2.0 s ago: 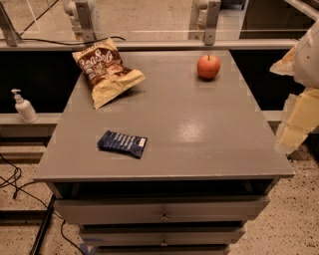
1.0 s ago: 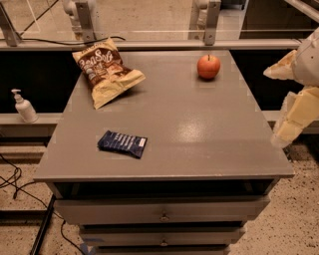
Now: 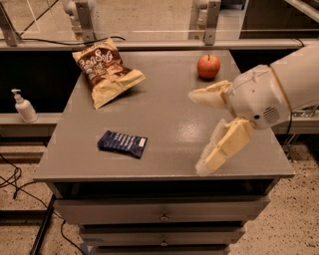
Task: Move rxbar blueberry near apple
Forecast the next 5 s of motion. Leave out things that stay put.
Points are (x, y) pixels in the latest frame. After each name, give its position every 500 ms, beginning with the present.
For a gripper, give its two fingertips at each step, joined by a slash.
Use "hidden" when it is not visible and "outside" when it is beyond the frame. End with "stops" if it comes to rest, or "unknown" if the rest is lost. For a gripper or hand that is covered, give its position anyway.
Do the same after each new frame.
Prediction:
blue rxbar blueberry bar: (123, 144) (123, 144) (123, 144) (123, 144) (123, 144) (123, 144) (123, 144) (122, 144) (122, 143) (132, 136) (143, 129)
robot gripper: (190, 95)/(200, 172) (185, 94)/(197, 172) (179, 94)/(183, 172) (159, 103)/(150, 176) (150, 100)/(127, 160) (145, 102)/(120, 159) (141, 104)/(114, 157) (136, 115)/(116, 154) (128, 130)/(119, 149) (134, 126)/(128, 140) (138, 122)/(137, 127)

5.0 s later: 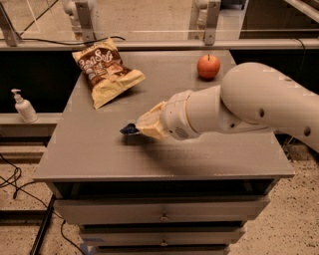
blue rxbar blueberry bar: (143, 129) (151, 119) (152, 119) (178, 116) (211, 105) (209, 100) (208, 89) (214, 74) (224, 65) (227, 61) (221, 63)
robot gripper: (138, 122)/(137, 127) (145, 109)/(144, 114) (146, 109)/(145, 114) (173, 105)/(172, 111) (207, 94)/(208, 101) (205, 90)/(205, 96) (203, 80)/(204, 86) (210, 64)/(213, 70) (221, 55)/(224, 61) (225, 52)/(228, 57) (220, 54)/(223, 60)

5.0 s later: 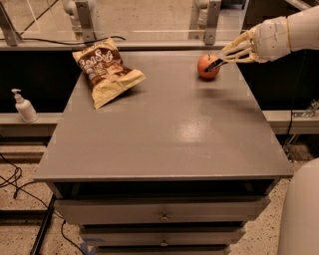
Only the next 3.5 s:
blue rxbar blueberry bar: (221, 63) (221, 66) (225, 70) (224, 73) (221, 81) (219, 87) stops
robot gripper: (220, 54)/(223, 60) (219, 59)/(222, 64) (222, 63)/(225, 68) (221, 66)/(223, 71) (218, 58)/(225, 83) (222, 43)/(231, 93) (241, 26)/(245, 90) (269, 2)/(261, 78)

